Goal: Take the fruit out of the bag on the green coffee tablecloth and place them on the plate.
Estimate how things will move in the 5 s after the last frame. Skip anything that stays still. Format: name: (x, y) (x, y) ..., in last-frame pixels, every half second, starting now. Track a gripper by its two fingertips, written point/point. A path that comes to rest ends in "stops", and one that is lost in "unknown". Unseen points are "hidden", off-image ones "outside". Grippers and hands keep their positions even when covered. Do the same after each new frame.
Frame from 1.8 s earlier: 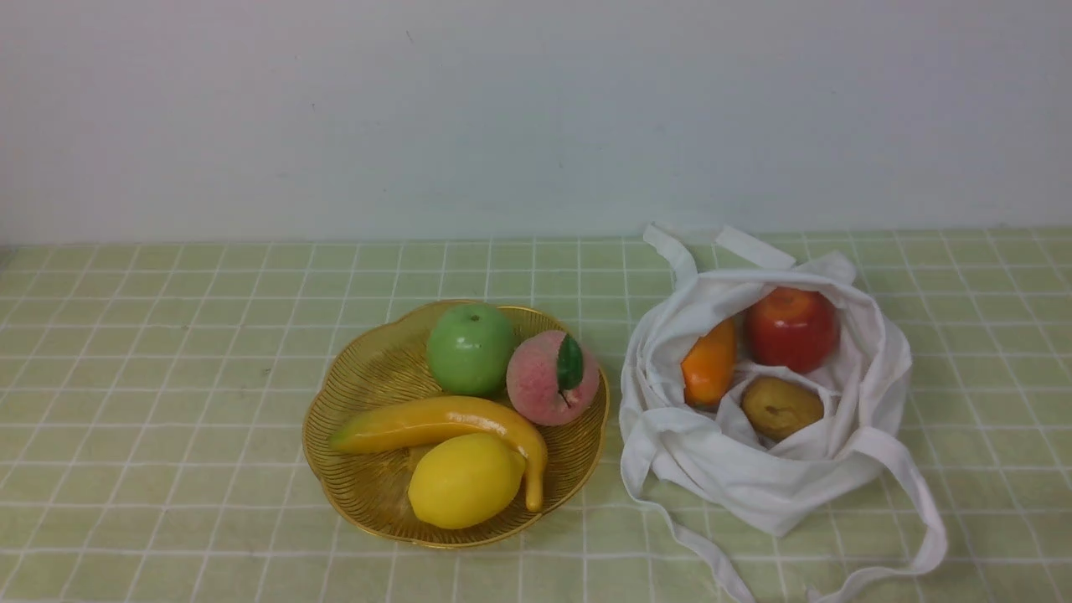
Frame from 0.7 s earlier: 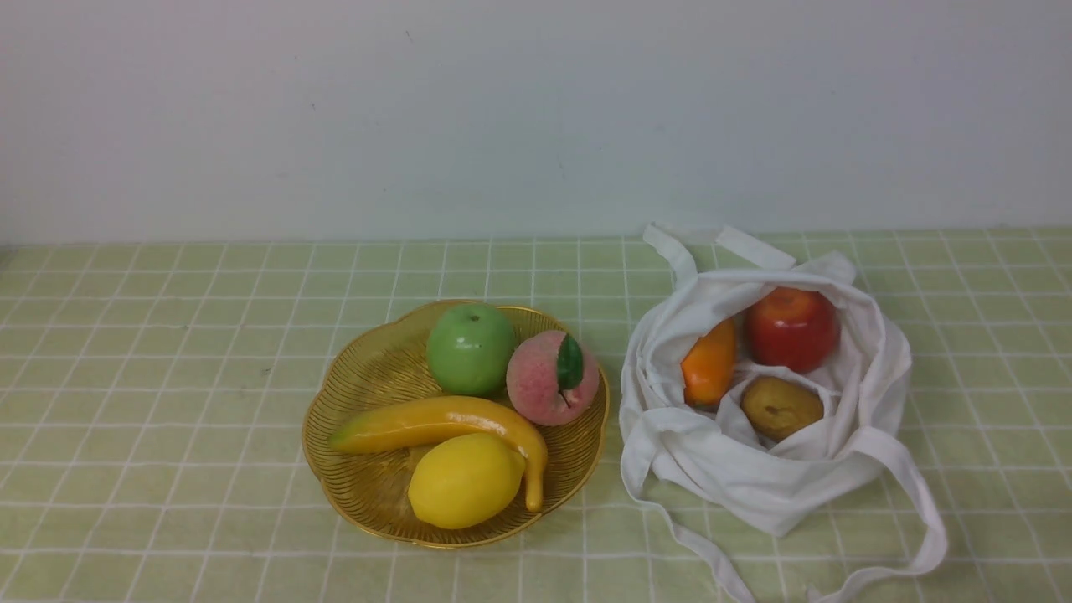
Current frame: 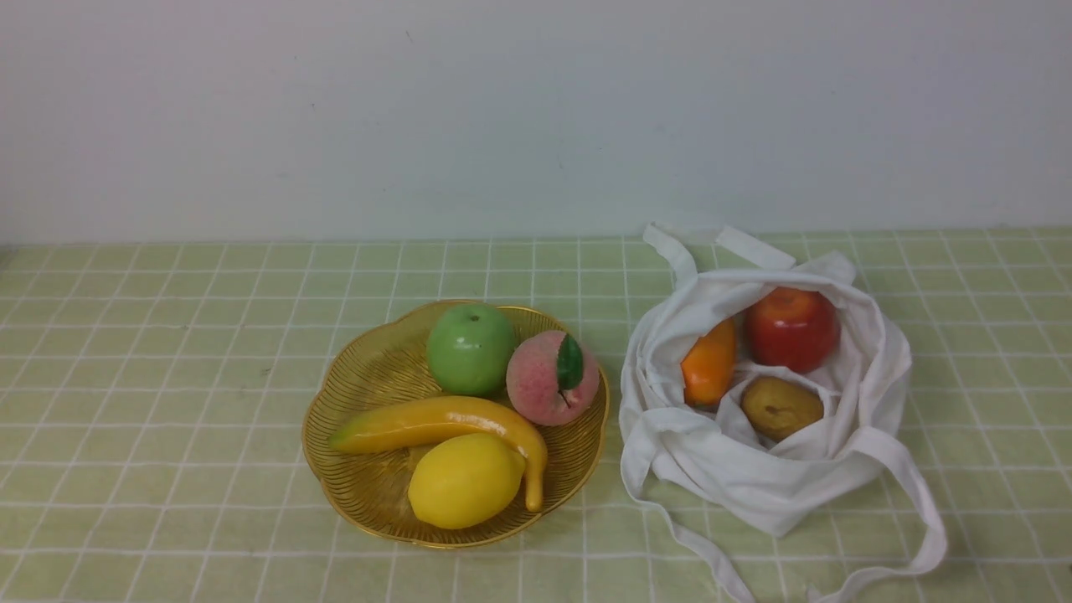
brown kiwi: (782, 409) (782, 409) (782, 409) (782, 409) (782, 409) (787, 414) (798, 419) (811, 408) (824, 356) (823, 401) (826, 417)
white cloth bag: (767, 399) (767, 399) (767, 399) (767, 399) (767, 399) (771, 402) (779, 409) (784, 405) (781, 372) (789, 404) (796, 417)
orange mango: (712, 360) (712, 360) (712, 360) (712, 360) (712, 360) (714, 363) (720, 369) (727, 361) (733, 320) (736, 362) (740, 382)
red apple: (791, 328) (791, 328) (791, 328) (791, 328) (791, 328) (792, 330) (800, 336) (806, 340) hidden (807, 347) (812, 347)
robot's right gripper: outside outside (964, 428)/(966, 428) (780, 367)/(794, 362) (753, 379)/(803, 357) (742, 415)/(800, 387) (752, 434)/(800, 410) (767, 411)/(811, 388) (772, 355)/(820, 336) (765, 429)/(814, 409) (786, 406)/(841, 382)

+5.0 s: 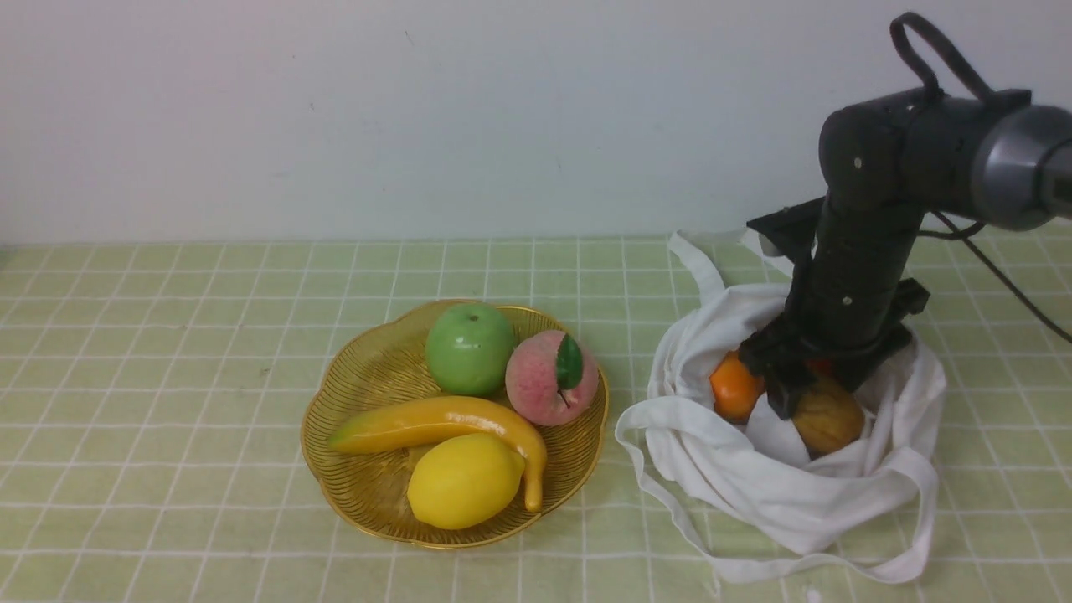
brown kiwi: (826, 417) (826, 422) (843, 410) (853, 392) (862, 350) (665, 329) (482, 351) (427, 407) (415, 432) (403, 457) (399, 467)
white cloth bag: (796, 417) (797, 417) (806, 413) (814, 405) stops
orange mango: (740, 382) (742, 382) (752, 378) (758, 373) stops
red apple: (812, 347) hidden hidden hidden (827, 330) stops
robot's right gripper: (786, 406)/(841, 382) (791, 412)/(833, 394) (803, 404)/(845, 384) (816, 385)/(860, 364) (833, 341)/(880, 321) (692, 292)/(738, 288) (444, 347)/(484, 323) (439, 352)/(500, 310) (605, 230)/(633, 200) (1019, 194)/(1019, 194) (1070, 407)/(1070, 407)

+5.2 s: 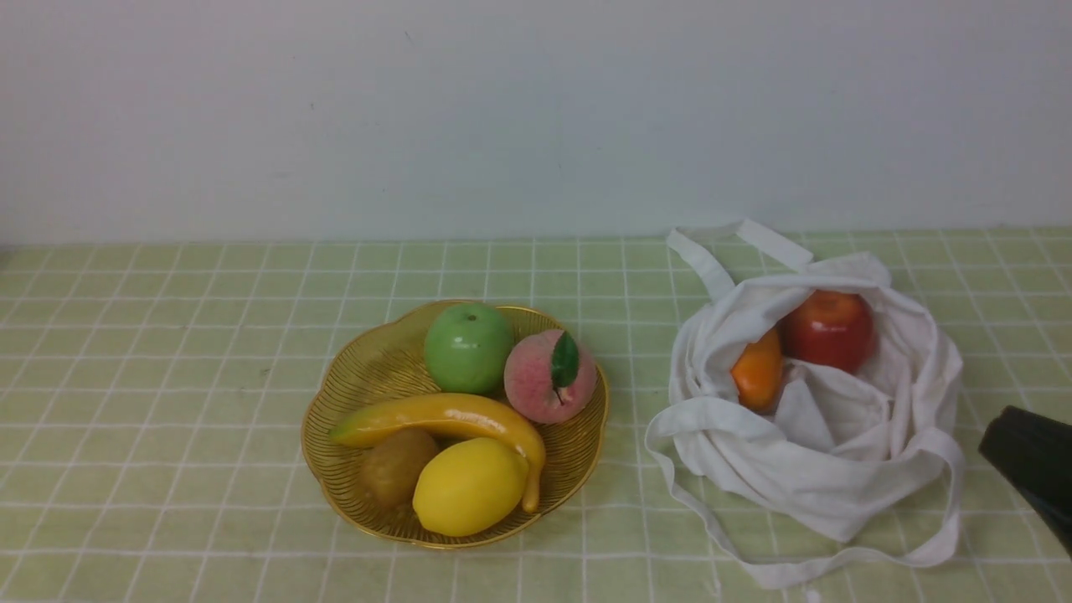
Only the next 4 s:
robot's right gripper: (1016, 416)/(1016, 416) (1014, 411)/(1014, 411) (1014, 412)/(1014, 412) outside outside outside stops

